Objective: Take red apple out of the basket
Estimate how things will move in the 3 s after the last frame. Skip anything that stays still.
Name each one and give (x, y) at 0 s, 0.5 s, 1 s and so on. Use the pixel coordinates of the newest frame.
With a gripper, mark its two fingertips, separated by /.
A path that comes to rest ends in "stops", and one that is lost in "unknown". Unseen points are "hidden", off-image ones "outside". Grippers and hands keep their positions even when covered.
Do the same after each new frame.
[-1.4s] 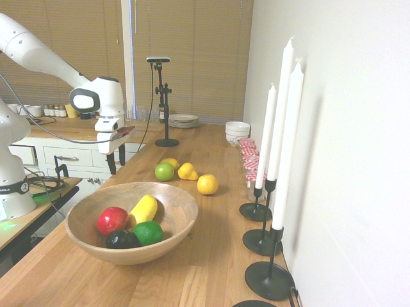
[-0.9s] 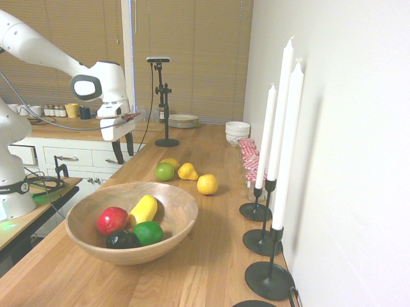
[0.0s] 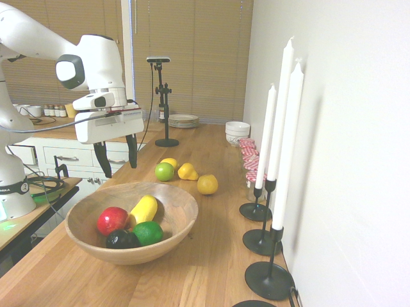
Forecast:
red apple: (113, 221) (118, 220) (119, 219) (120, 219) (136, 193) (154, 160) (154, 167)
yellow elongated fruit: (143, 212) (147, 212) stops
robot gripper: (109, 177)/(134, 168) (107, 216)/(135, 203) (105, 233)/(133, 219) (108, 234)/(133, 220) (127, 205)/(147, 192) (149, 169)/(165, 158) (151, 175)/(162, 164)

